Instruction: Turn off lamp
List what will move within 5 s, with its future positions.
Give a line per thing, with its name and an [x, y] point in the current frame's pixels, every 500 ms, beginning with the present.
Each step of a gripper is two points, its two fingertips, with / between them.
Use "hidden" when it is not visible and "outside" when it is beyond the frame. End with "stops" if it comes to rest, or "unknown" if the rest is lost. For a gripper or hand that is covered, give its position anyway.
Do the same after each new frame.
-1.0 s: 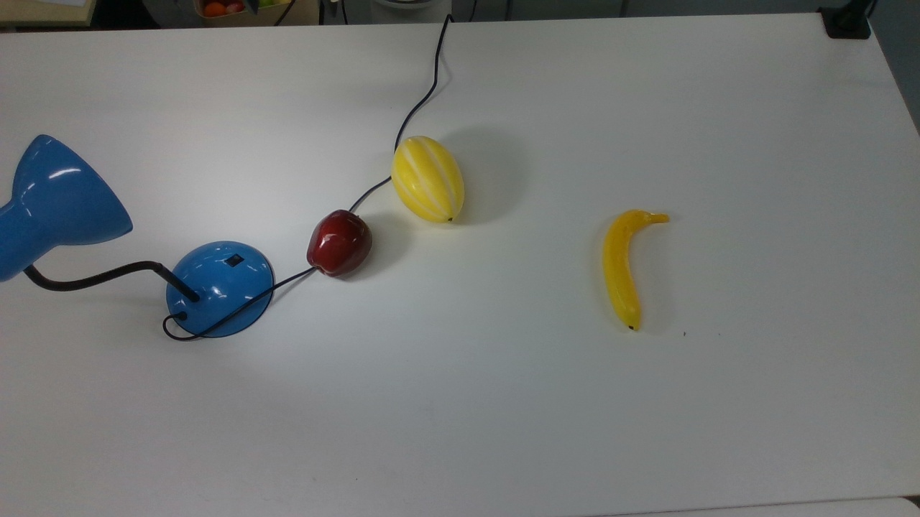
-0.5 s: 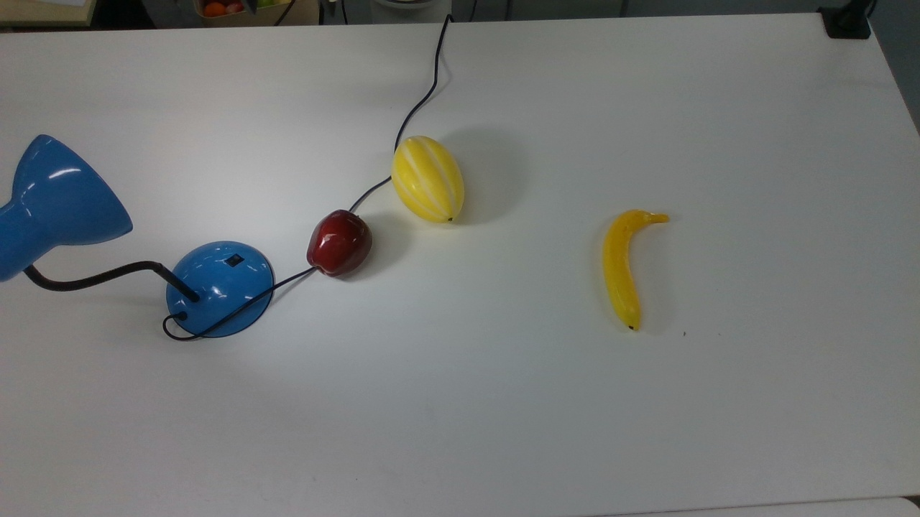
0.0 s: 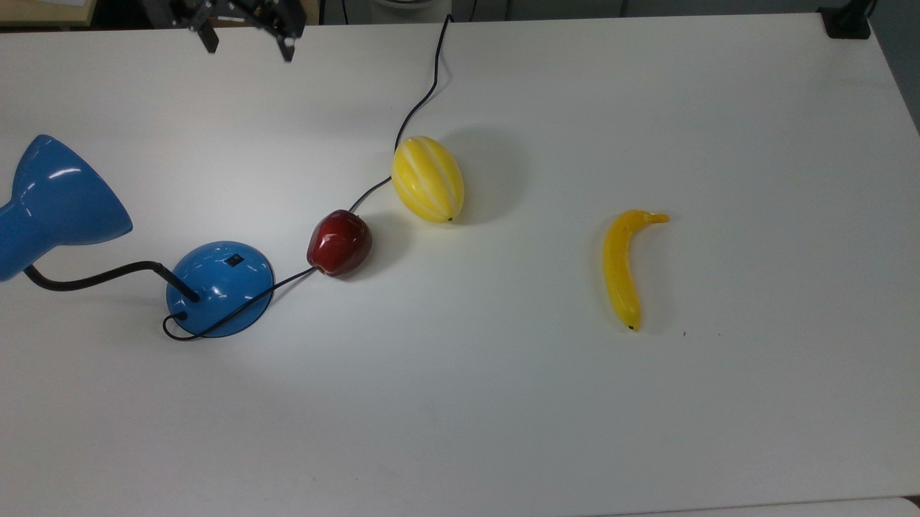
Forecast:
gripper: [217, 48]/[285, 55] [184, 131]/[191, 133] [186, 187]/[187, 187] [200, 214]/[200, 215] [221, 238]/[221, 238] [227, 242]/[227, 243] [242, 249]/[243, 249] stops

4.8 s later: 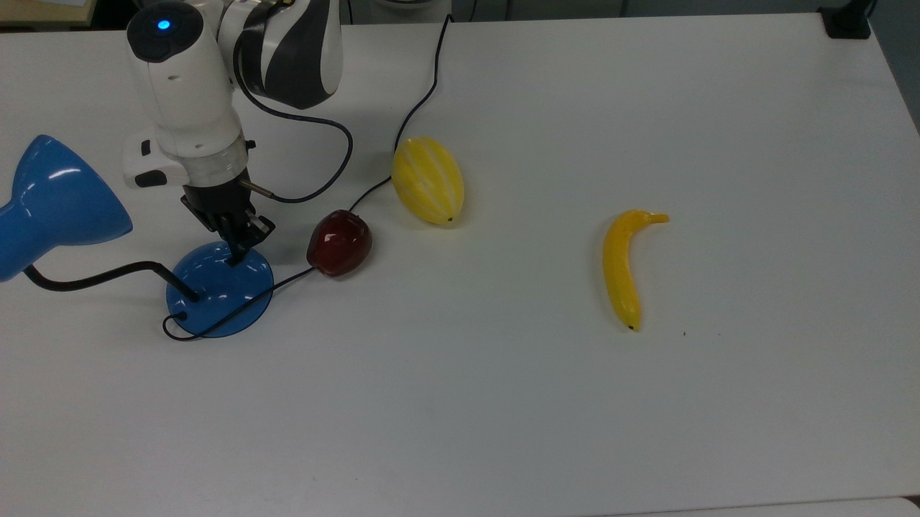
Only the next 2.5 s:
gripper: [243, 253]/[243, 253] [243, 253]/[243, 253] [252, 220]/[252, 220] [297, 160]/[298, 160] [322, 52]/[343, 53] [297, 22]/[369, 24]

